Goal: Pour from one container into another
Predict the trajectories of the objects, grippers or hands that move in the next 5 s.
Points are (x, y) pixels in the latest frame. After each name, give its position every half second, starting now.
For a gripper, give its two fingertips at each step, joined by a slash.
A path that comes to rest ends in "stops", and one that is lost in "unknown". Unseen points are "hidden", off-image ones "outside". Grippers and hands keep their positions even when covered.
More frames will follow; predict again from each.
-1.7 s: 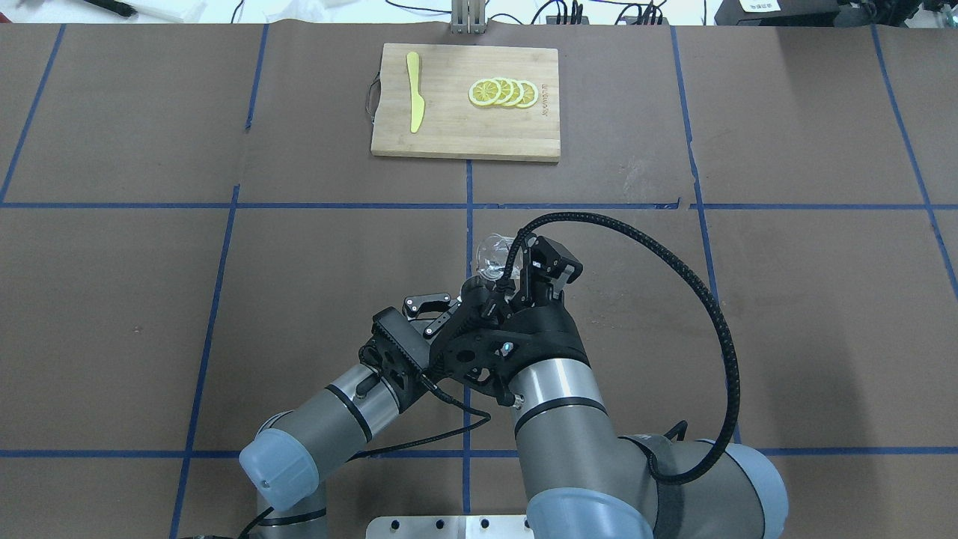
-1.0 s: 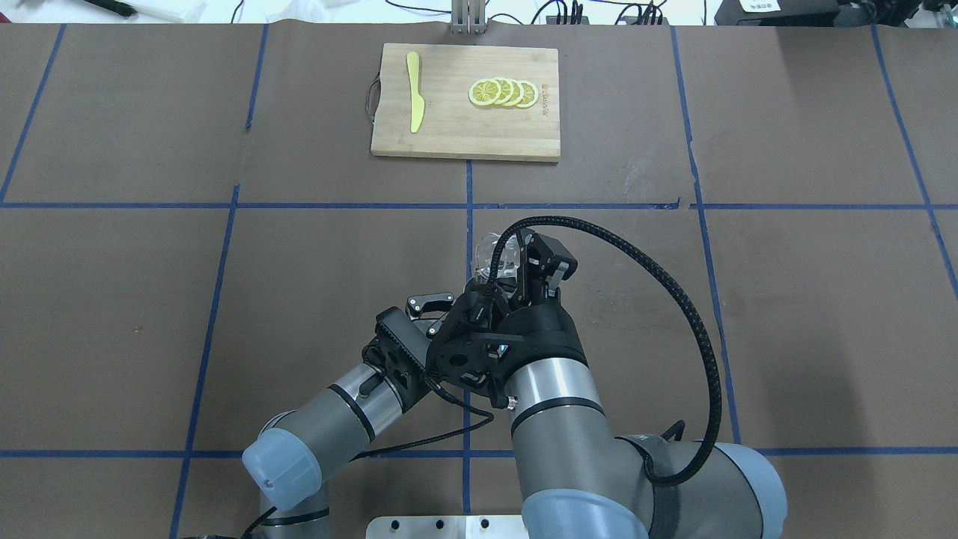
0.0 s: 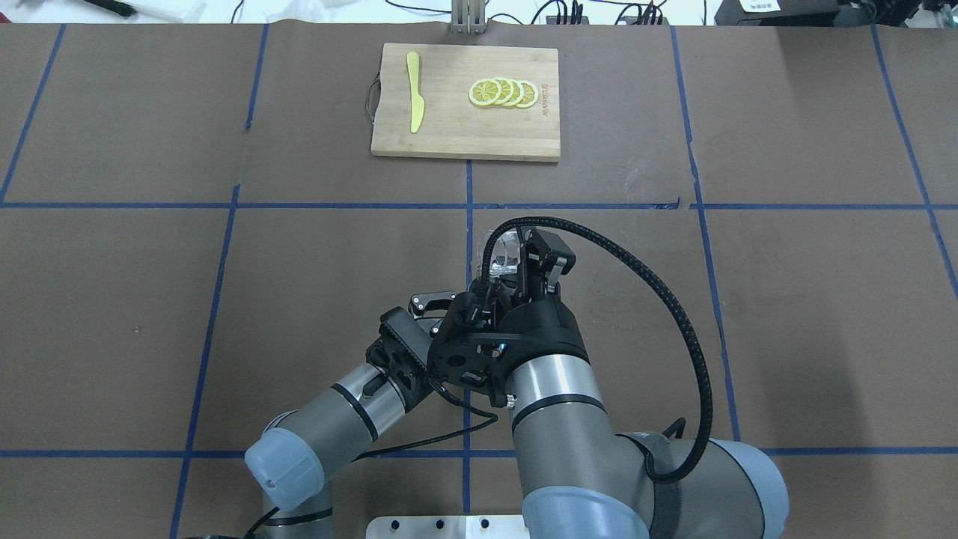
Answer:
clear glass cup: (501, 258) (501, 257) (498, 254) (506, 248) (540, 235) (587, 216) (626, 208) (652, 208) (669, 211) stops
steel jigger: hidden hidden hidden hidden (403, 260) (313, 253) (219, 256) (134, 255) (69, 263) (60, 272) (75, 280)
robot's left gripper: (496, 294)/(506, 304) (496, 293)/(506, 303) (496, 290)/(506, 301) (480, 272)/(490, 283) (418, 252)/(429, 262) (321, 241)/(334, 248) (238, 243)/(249, 249) (145, 243)/(158, 248) (78, 254)/(90, 256) (71, 263)/(84, 265) (87, 274)/(100, 275)
robot's right gripper: (505, 255)/(522, 224) (508, 253)/(525, 222) (501, 255)/(522, 225) (484, 248)/(518, 222) (518, 236)/(558, 220) (560, 216)/(600, 209) (598, 208)/(638, 203) (622, 209)/(661, 206) (639, 211)/(677, 209) stops

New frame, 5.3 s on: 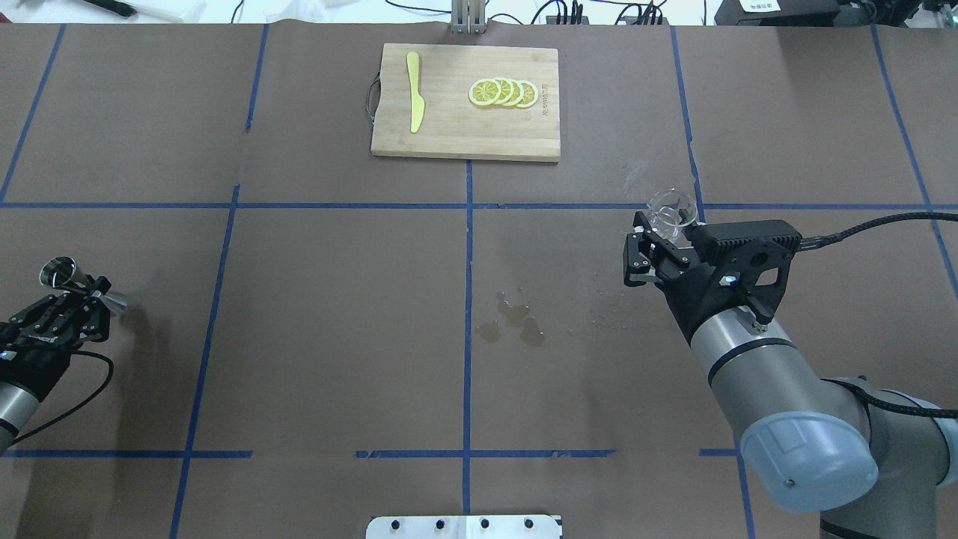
steel jigger: (84, 284) (109, 290) (128, 297) (135, 300) (140, 304) (144, 307) (145, 311) stops
robot's left gripper: (96, 279)/(108, 280) (121, 284)/(133, 286) (140, 289)/(152, 291) (149, 292)/(161, 294) (151, 295)/(163, 296) (154, 300)/(166, 302) (155, 303)/(167, 305) (155, 304)/(167, 306) (156, 305)/(168, 307) (147, 305)/(175, 310) (131, 309)/(185, 318)

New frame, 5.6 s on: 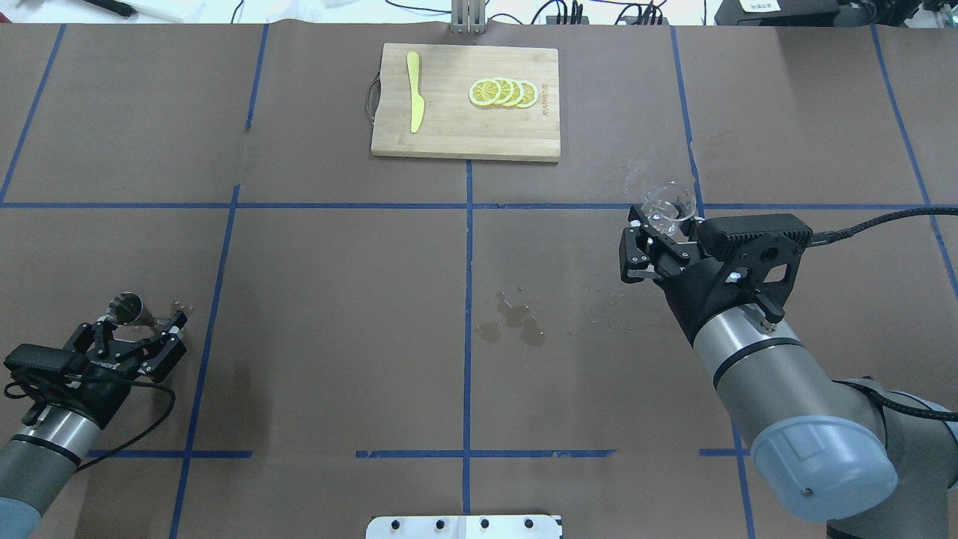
clear glass cup: (668, 208) (668, 208) (668, 207) (668, 207) (668, 207) (672, 208) (677, 209) (677, 208) (677, 207) (688, 218) (714, 238)
robot's left gripper: (129, 306)/(183, 314) (113, 305)/(168, 313) (115, 328)/(168, 341) (95, 345)/(146, 363) (94, 369)/(140, 391) (61, 364)/(106, 390) (5, 311)/(52, 338) outside/(16, 267) outside/(18, 225) outside/(2, 211) outside
robot's right gripper: (634, 209)/(673, 207) (634, 209)/(673, 207) (634, 207)/(673, 205) (634, 207)/(673, 205) (635, 208)/(674, 206) (640, 208)/(679, 206) (645, 210)/(683, 208) (647, 211)/(685, 209) (650, 205)/(685, 203) (657, 215)/(691, 215) (692, 233)/(724, 233)

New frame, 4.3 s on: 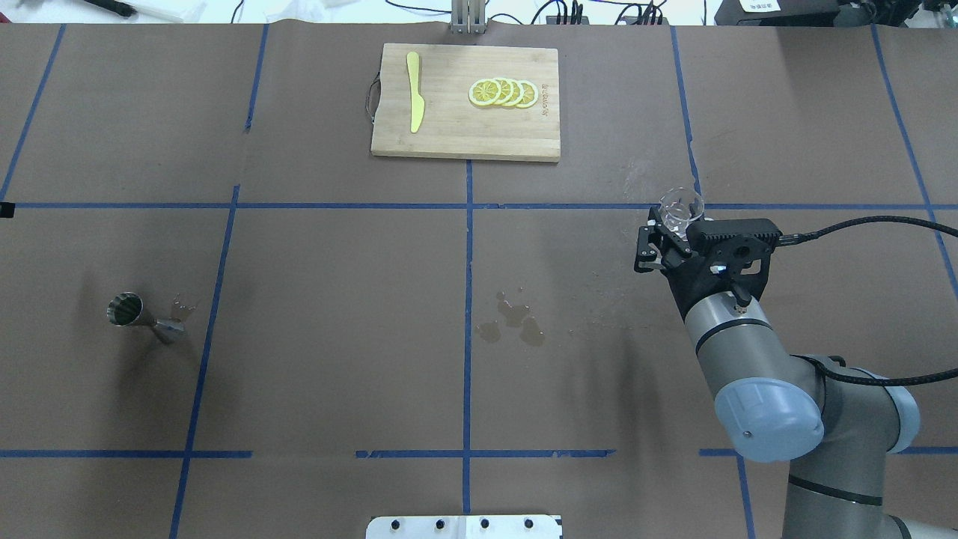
clear glass cup: (680, 211) (701, 229) (734, 253) (735, 276) (738, 287) (741, 296) stops
robot's right gripper: (654, 211)/(689, 210) (675, 226)/(708, 225) (709, 246)/(739, 246) (709, 266)/(737, 266) (714, 281)/(742, 281) (716, 287)/(744, 286) (715, 290)/(744, 289) (715, 293)/(743, 292) (716, 294)/(744, 293) stops

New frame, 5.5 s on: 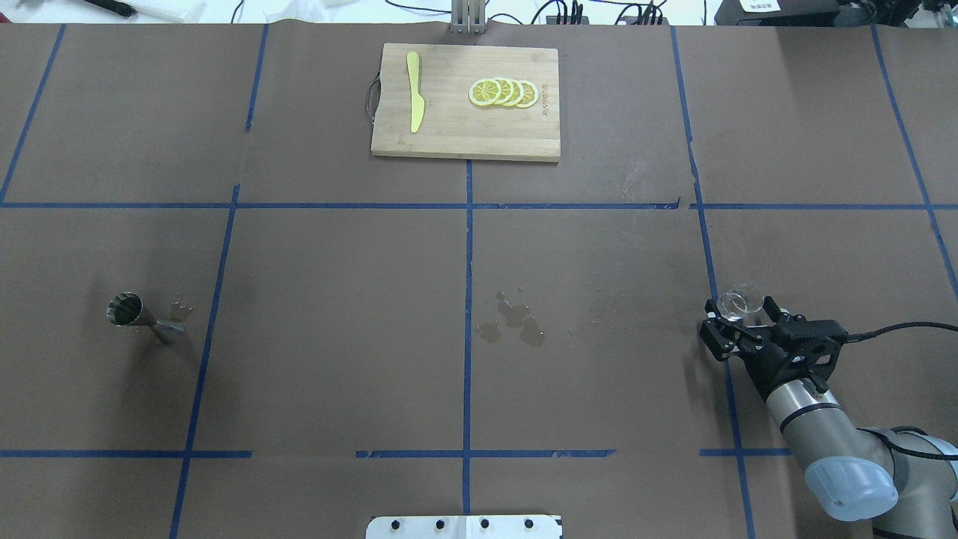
robot's right gripper: (709, 301)/(762, 299) (725, 309)/(780, 306) (750, 337)/(805, 331) (784, 368)/(839, 361) (855, 337)/(909, 329) (935, 270)/outside outside outside outside outside outside

